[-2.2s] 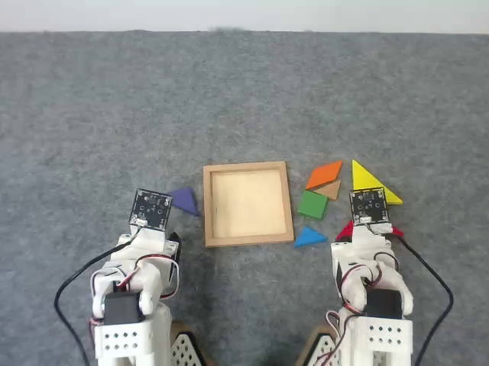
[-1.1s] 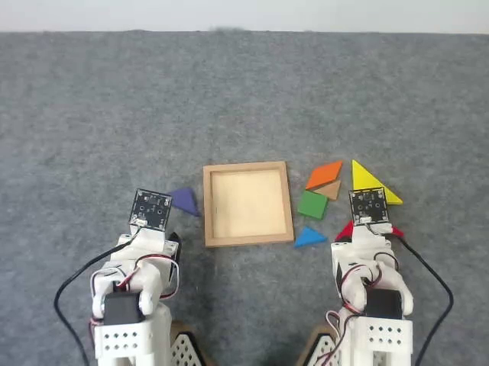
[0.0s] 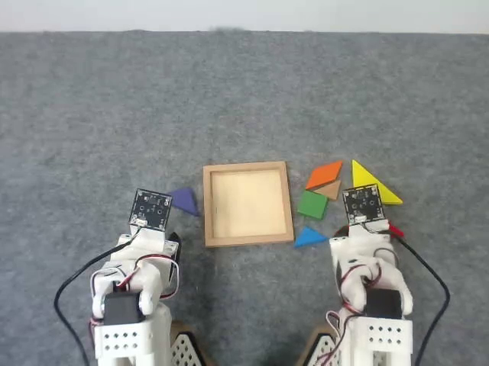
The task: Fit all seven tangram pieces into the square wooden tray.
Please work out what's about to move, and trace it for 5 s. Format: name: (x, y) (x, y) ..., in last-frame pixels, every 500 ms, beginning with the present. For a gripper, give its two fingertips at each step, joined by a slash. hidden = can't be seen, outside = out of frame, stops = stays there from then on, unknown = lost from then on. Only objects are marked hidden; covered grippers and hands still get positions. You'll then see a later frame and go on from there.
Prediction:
large yellow triangle: (371, 188) (371, 188) (371, 188) hidden hidden hidden hidden hidden hidden hidden (245, 182)
right gripper: (353, 241)/(360, 240) (378, 221)/(385, 220) (361, 191)/(370, 185) (359, 198)/(375, 180) (364, 199)/(380, 182) (350, 198)/(364, 182) (312, 198)/(325, 182) (275, 198)/(287, 181) (259, 195)/(265, 176) (249, 191)/(248, 172) (250, 192)/(248, 169)

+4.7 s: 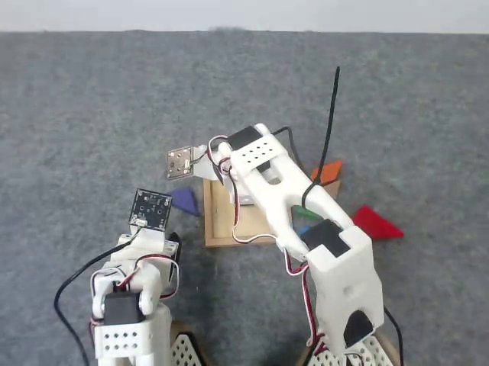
large red triangle: (368, 226) (368, 226) (368, 226) (368, 226) (368, 226) (366, 226) (366, 224) (371, 222) (376, 219) (372, 214) (361, 211)
right gripper: (249, 193)/(248, 172) (250, 192)/(248, 168) (297, 172)/(309, 153) (349, 217)/(367, 201) (366, 216)/(388, 213) (364, 208)/(386, 213) (363, 201)/(385, 212) (369, 198)/(390, 212) (375, 196)/(395, 212) (377, 194)/(395, 208) (370, 191)/(390, 201)

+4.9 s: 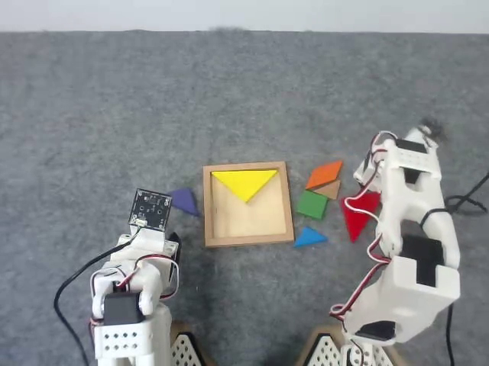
right gripper: (375, 191)/(395, 202) (348, 194)/(372, 196) (348, 198)/(374, 200) (346, 199)/(373, 200) (341, 202)/(367, 201) (338, 203)/(365, 201) (336, 204)/(364, 201) (336, 205)/(364, 202) (336, 209)/(367, 205) (337, 212)/(371, 210) (336, 208)/(373, 208)

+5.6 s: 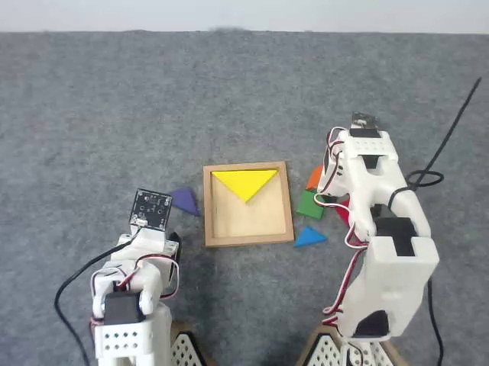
large red triangle: (357, 213) (357, 213) (357, 212) (357, 210) (356, 209) (356, 209) (357, 209) hidden hidden hidden (305, 181)
right gripper: (335, 203)/(375, 206) (335, 202)/(375, 205) (333, 200)/(372, 201) (332, 200)/(370, 201) (334, 201)/(371, 205) (334, 201)/(370, 205) (336, 202)/(369, 205) (322, 202)/(353, 202) (297, 203)/(327, 197) (272, 203)/(300, 193) (286, 190)/(313, 176)

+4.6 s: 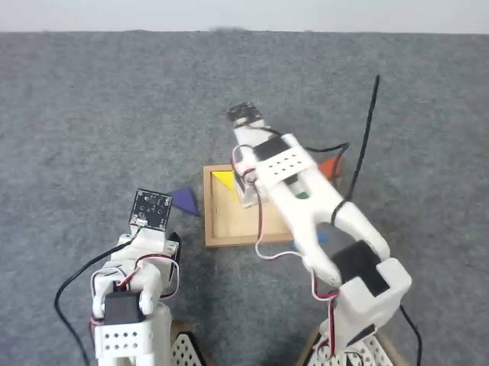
large yellow triangle: (245, 182) (245, 182) (254, 175) (267, 170) stops
large red triangle: hidden (305, 181) (312, 175) (323, 175) (333, 175) (325, 191) (307, 226) (289, 261) (282, 275) stops
square wooden tray: (247, 204) (247, 204) (256, 196) (266, 191) stops
orange parallelogram: (326, 170) hidden hidden hidden hidden hidden hidden (307, 192) (319, 205) (329, 215) (329, 216)
small brown triangle: hidden hidden hidden (326, 189) (328, 190) (327, 192) hidden hidden hidden hidden (351, 192)
green square: (311, 204) (311, 204) (313, 204) (320, 205) (321, 208) (321, 212) (321, 215) (322, 218) (321, 220) (321, 220) hidden
right gripper: (267, 204)/(295, 192) (290, 186)/(317, 172) (295, 180)/(323, 168) (308, 175)/(336, 165) (318, 175)/(345, 166) (315, 180)/(340, 169) (311, 180)/(334, 171) (306, 179)/(329, 173) (315, 188)/(338, 185) (328, 199)/(352, 196) (303, 242)/(328, 233)

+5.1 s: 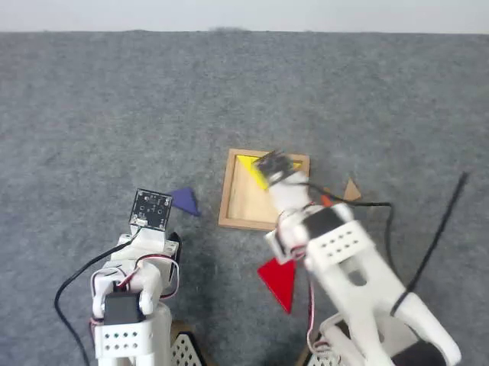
large red triangle: (282, 275) (282, 275) (295, 276) (307, 278) (315, 278) (315, 279) (314, 274) (321, 266) (328, 260) (334, 254) (336, 250)
orange parallelogram: (329, 216) (329, 216) (329, 215) (328, 213) (331, 213) (339, 214) hidden (327, 213) stops
small blue triangle: hidden (313, 238) (324, 246) (335, 253) (342, 258) hidden (343, 256) (350, 256) hidden hidden (361, 255)
right gripper: (296, 253)/(321, 242) (273, 282)/(293, 264) (297, 267)/(319, 253) (322, 252)/(345, 243) (330, 253)/(352, 243) (313, 278)/(331, 259) (310, 268)/(327, 248) (333, 243)/(353, 227) (339, 240)/(359, 224) (335, 251)/(353, 232) (350, 225)/(370, 208)

